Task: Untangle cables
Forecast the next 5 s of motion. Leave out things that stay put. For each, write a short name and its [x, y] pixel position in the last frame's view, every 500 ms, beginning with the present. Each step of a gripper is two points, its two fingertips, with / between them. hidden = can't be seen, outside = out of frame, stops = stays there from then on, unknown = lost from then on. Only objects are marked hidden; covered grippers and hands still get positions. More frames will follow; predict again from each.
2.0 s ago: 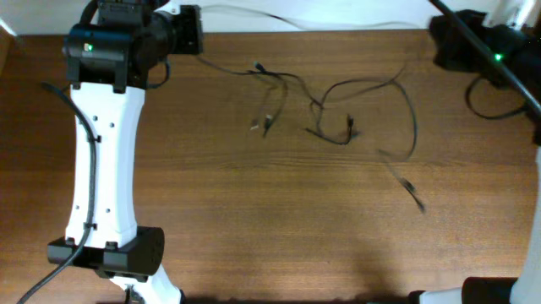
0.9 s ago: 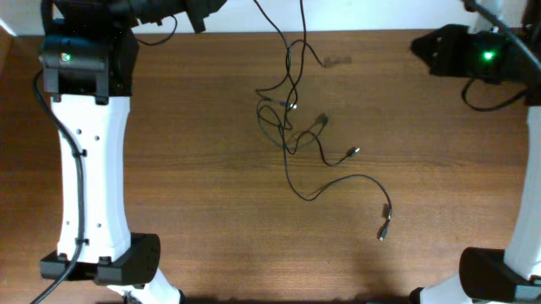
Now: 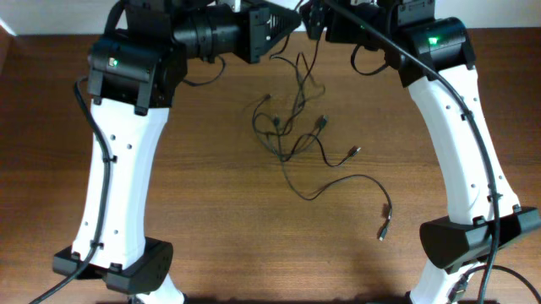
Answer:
long black cable: [287, 93] [264, 96] [249, 91] [249, 76] [245, 76] [252, 84] [269, 90] [287, 93] [305, 96] stops
black cable with ferrite bead: [320, 166] [326, 157] [330, 152] [330, 152] [330, 152] [329, 157] [327, 160] stops
thin black cable: [300, 137] [300, 132] [300, 127] [300, 122] [300, 124] [291, 130] [285, 134] [284, 135] stops
robot's left gripper: [297, 18]/[297, 18] [245, 37]/[245, 37] [217, 22]/[217, 22] outside outside outside [169, 9]/[169, 9] [199, 25]/[215, 27] [205, 88]/[234, 96] [238, 99]/[256, 107] [266, 111]/[274, 113]
robot's right gripper: [303, 11]/[341, 15] outside [396, 21]/[415, 23] [274, 100]/[304, 94] [263, 119]/[286, 105] [287, 108]/[287, 108] [347, 56]/[347, 56] [380, 56]/[380, 56] [379, 58]/[379, 57] stops

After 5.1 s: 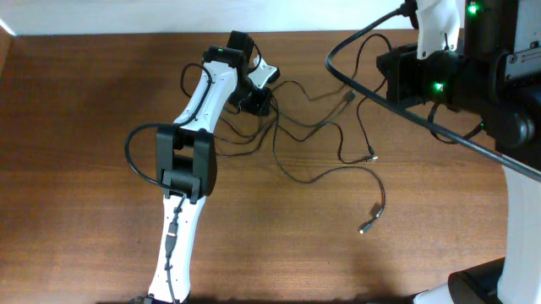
long black cable: [309, 97] [300, 68] [296, 70] [292, 72] [275, 63] [247, 110] [235, 112] [227, 114] [233, 109] [247, 98] [256, 103]
thin black cable: [283, 138] [275, 127] [269, 132] [264, 138] [269, 132] [269, 133] [267, 135] [266, 137] [271, 137] [285, 131] [292, 139]
robot's left gripper: [267, 112]/[269, 112] [235, 46]/[235, 46] [135, 16]/[135, 16] [237, 26]/[237, 26] outside outside outside [138, 17]/[138, 17] [143, 21]/[143, 21] [152, 36]/[152, 36] [204, 32]/[204, 32]
robot's right gripper: [379, 62]/[379, 62] [378, 59]/[378, 59] [378, 62]/[379, 62] [379, 63]/[379, 63] [351, 52]/[391, 48] [301, 95]/[336, 77] [248, 104]/[268, 90] [206, 104]/[225, 91] [208, 82]/[208, 82] [282, 45]/[282, 45] outside

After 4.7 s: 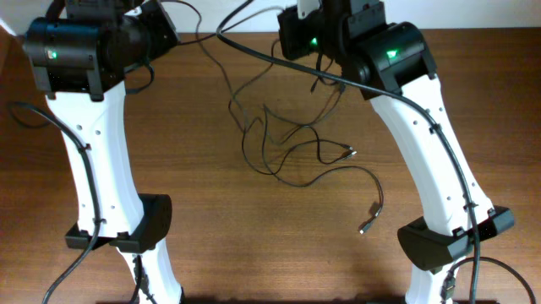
long black cable: [254, 93] [258, 110] [245, 114] [224, 132] [203, 150] [199, 168] [207, 176] [160, 169] [101, 161] [41, 154] [33, 162]
thin black cable: [292, 127] [292, 148] [287, 154] stops
robot's left gripper: [162, 36]/[162, 36] [212, 27]/[212, 27] outside outside [86, 18]/[86, 18] [198, 160]/[199, 160] [201, 169]/[223, 170] [214, 176]/[215, 176] [191, 111]/[191, 111] [14, 93]/[14, 93] outside
robot's right gripper: [282, 17]/[282, 17] outside [276, 36]/[290, 28] [275, 74]/[317, 58] [285, 91]/[322, 84] [301, 85]/[338, 81] [301, 85]/[338, 82] [302, 89]/[339, 85] [302, 90]/[339, 86] stops

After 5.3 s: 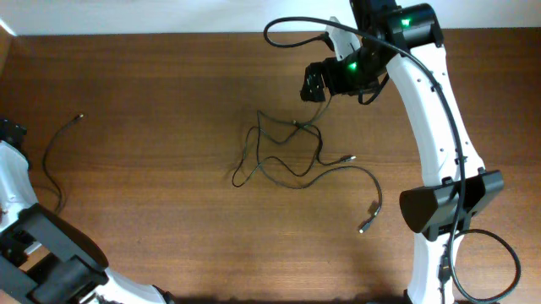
black cable with ferrite bead: [313, 156] [313, 156] [313, 156] [313, 156] [307, 147] [282, 111] [268, 117] [236, 102] [241, 70] [206, 134] [203, 143]
thin black cable: [286, 154] [286, 154] [286, 154] [286, 154] [287, 150] [293, 138] [287, 154] stops
robot's left gripper: outside outside/[37, 128] [200, 86]/[245, 93] [248, 129]/[271, 130] [263, 124]/[263, 124] [276, 16]/[276, 16] outside outside outside [196, 112]/[196, 112] [175, 136]/[209, 137]
robot's right gripper: [303, 95]/[340, 90] [303, 95]/[340, 90] [406, 71]/[451, 76] [404, 76]/[448, 81] [402, 79]/[445, 83] [402, 80]/[445, 83] [397, 88]/[438, 92] [316, 96]/[349, 96] stops

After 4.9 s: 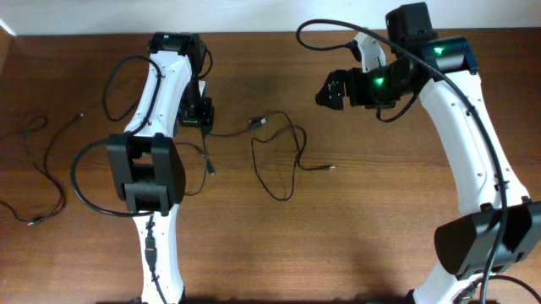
black cable with ferrite bead: [203, 148] [201, 125] [201, 128] [201, 132] [201, 135] [201, 135] [202, 140] [202, 149] [207, 152] [209, 150] [205, 147]
robot's left gripper: [180, 136]/[204, 137] [152, 75]/[184, 74] [181, 126]/[201, 126] [186, 116]/[211, 126] [194, 92]/[216, 114] [207, 109]/[225, 130] [214, 129]/[220, 134] [212, 119]/[212, 119] [224, 140]/[226, 142] [217, 132]/[229, 142] [222, 125]/[235, 139]

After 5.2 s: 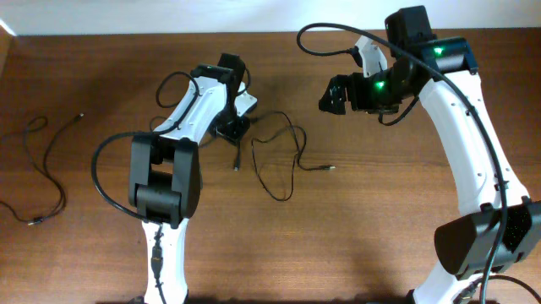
black cable with ferrite bead: [203, 145] [203, 145] [210, 150] [213, 149] [202, 111] [175, 105] [195, 89] [201, 80] [202, 77] [195, 72] [165, 55]
robot's left gripper: [223, 135]/[238, 143] [216, 123]/[235, 128] [225, 133]/[241, 135] [235, 133]/[237, 133] [217, 72]/[217, 72] [97, 1]/[97, 1] [239, 65]/[240, 65] [235, 69]/[246, 71] [237, 81]/[248, 83] [243, 86]/[244, 86] [151, 11]/[151, 11]

